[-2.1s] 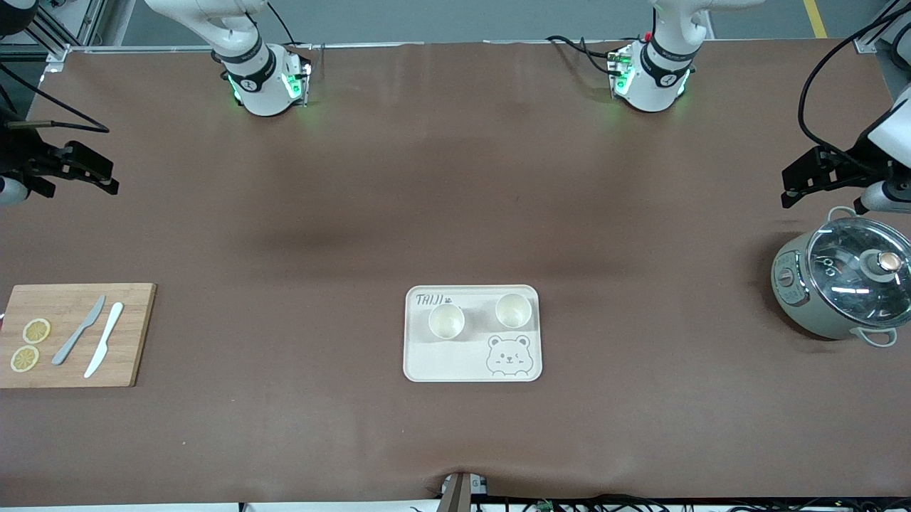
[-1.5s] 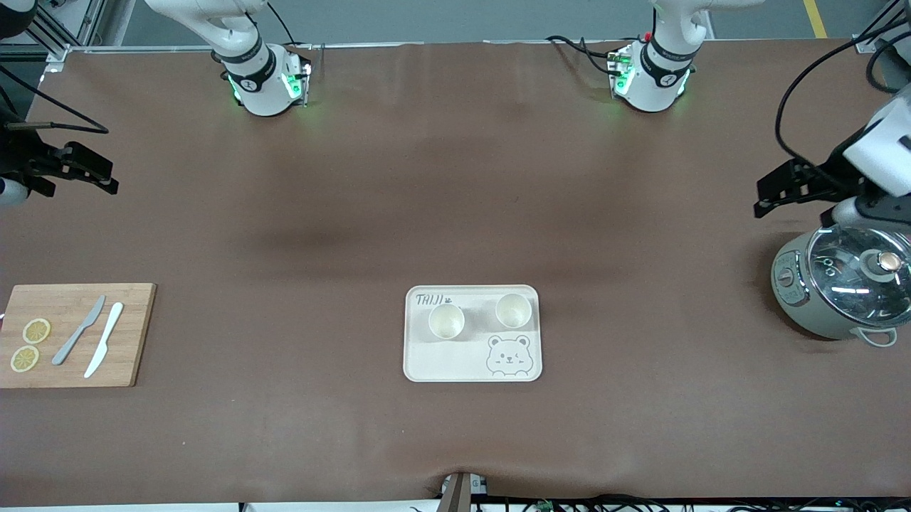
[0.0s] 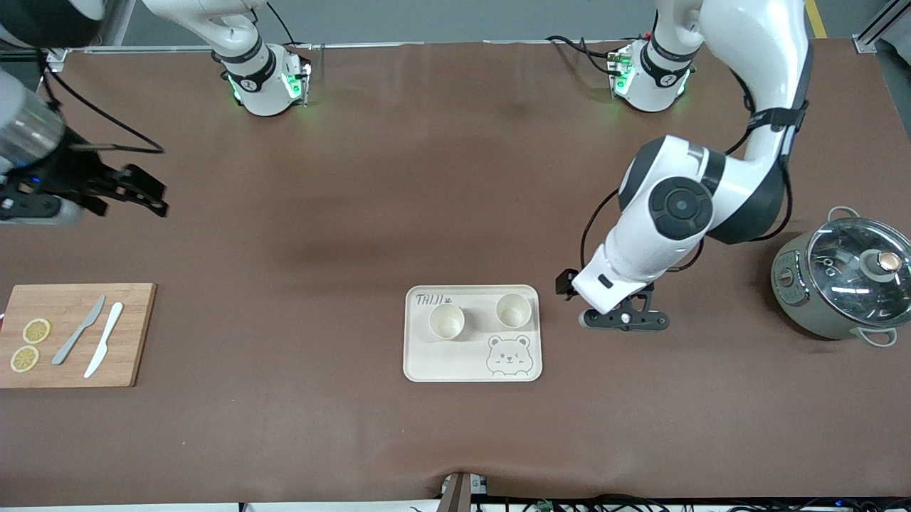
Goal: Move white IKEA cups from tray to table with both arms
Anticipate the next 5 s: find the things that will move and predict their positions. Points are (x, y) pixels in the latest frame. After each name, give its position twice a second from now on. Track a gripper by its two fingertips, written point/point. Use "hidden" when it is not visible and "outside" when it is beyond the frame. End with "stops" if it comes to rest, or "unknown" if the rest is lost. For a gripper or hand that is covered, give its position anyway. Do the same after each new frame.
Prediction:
white cup: (512, 310) (512, 310) (512, 310) (512, 310) (512, 310) (512, 310) (512, 310) (512, 310) (512, 310) (515, 312) (543, 315)
robot's left gripper: (567, 296)/(614, 299) (543, 310)/(587, 311) (523, 314)/(564, 315) (519, 314)/(559, 315) (518, 313)/(558, 314) (512, 314)/(552, 314) (510, 314)/(549, 314) (510, 314)/(549, 313) (515, 315)/(538, 312) (525, 315)/(526, 315) (545, 319)/(546, 319)
robot's right gripper: (112, 212)/(167, 213) (209, 251)/(257, 257) (305, 285)/(349, 291) (359, 302)/(401, 308) (386, 316)/(426, 321) (399, 314)/(438, 318) (407, 313)/(445, 316) (410, 316)/(447, 318) (414, 317)/(447, 319) (428, 320)/(434, 320) (430, 321)/(431, 321)

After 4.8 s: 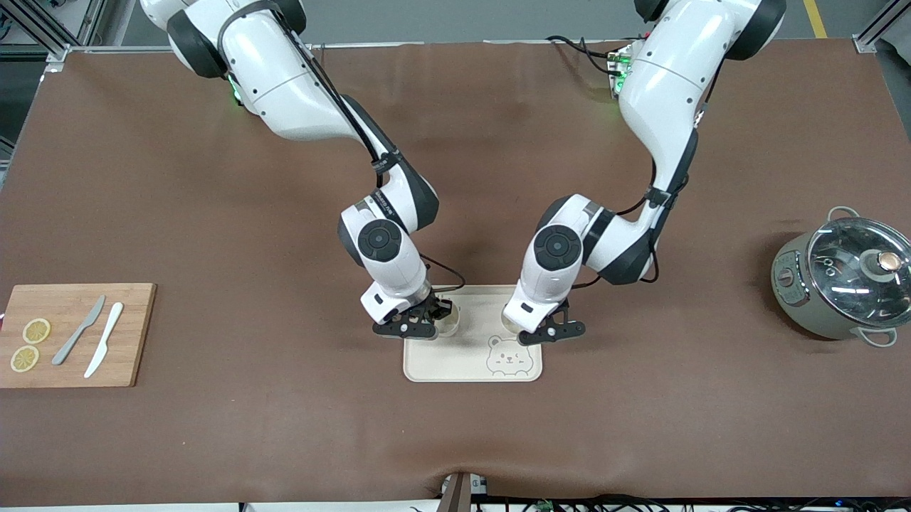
white cup: (443, 320) (437, 317) (407, 310) (344, 296) (260, 287) (214, 292) (211, 299) (229, 307) (238, 312) stops
white cup: (518, 314) (571, 316) (631, 316) (690, 303) (715, 275) (707, 261) (694, 257) (678, 257) (667, 261) (658, 273) (655, 280)
robot's left gripper: (530, 318)/(532, 317) (576, 318)/(578, 318) (648, 323)/(650, 323) (716, 308)/(718, 308) (730, 282)/(732, 282) (723, 265)/(725, 266) (707, 265)/(709, 265) (691, 265)/(692, 266) (679, 268)/(681, 268) (669, 281)/(671, 281) (665, 287)/(666, 288)
robot's right gripper: (430, 321)/(432, 321) (430, 324)/(432, 324) (399, 312)/(401, 312) (330, 301)/(332, 301) (245, 293)/(246, 293) (190, 296)/(192, 296) (202, 310)/(203, 310) (217, 317)/(218, 317) (227, 323)/(228, 322) (226, 324)/(232, 322) (210, 332)/(241, 319)

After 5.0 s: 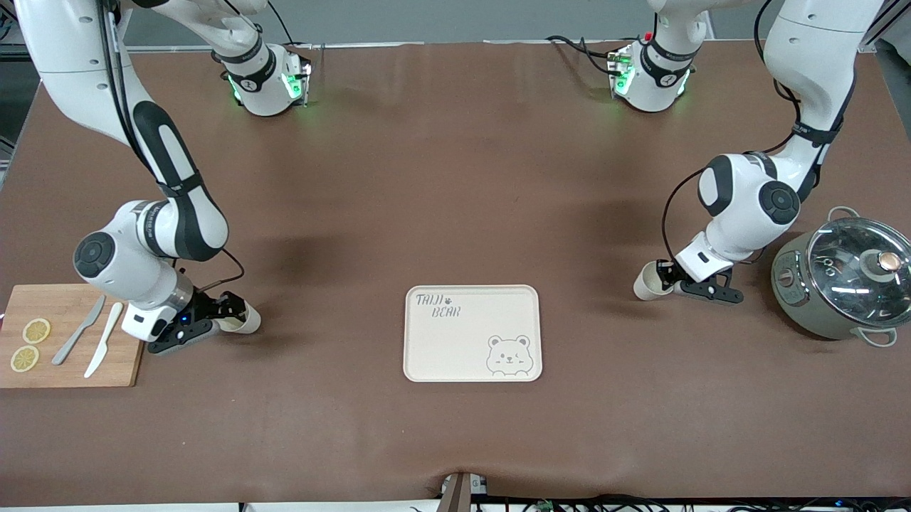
robot's left gripper: (665, 287)/(666, 288) (653, 285)/(678, 291) (649, 282)/(686, 290) (658, 281)/(695, 289) (703, 271)/(746, 278) (738, 260)/(787, 265) (769, 258)/(823, 263) (769, 243)/(826, 247) (734, 234)/(792, 241) (743, 222)/(803, 229) (748, 214)/(810, 220)
robot's right gripper: (208, 333)/(242, 319) (190, 335)/(229, 319) (133, 300)/(178, 284) (43, 258)/(101, 246) (52, 252)/(110, 243) (50, 248)/(109, 239) (57, 240)/(114, 235) stops

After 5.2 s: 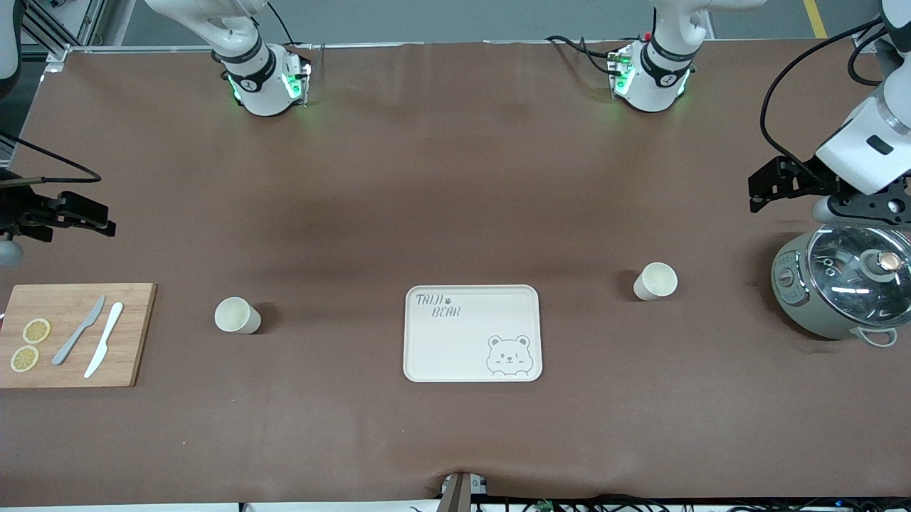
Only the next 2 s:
robot's left gripper: (753, 209)/(817, 215) (755, 196)/(819, 209) (752, 194)/(816, 208) (742, 193)/(804, 207) (743, 193)/(805, 207)

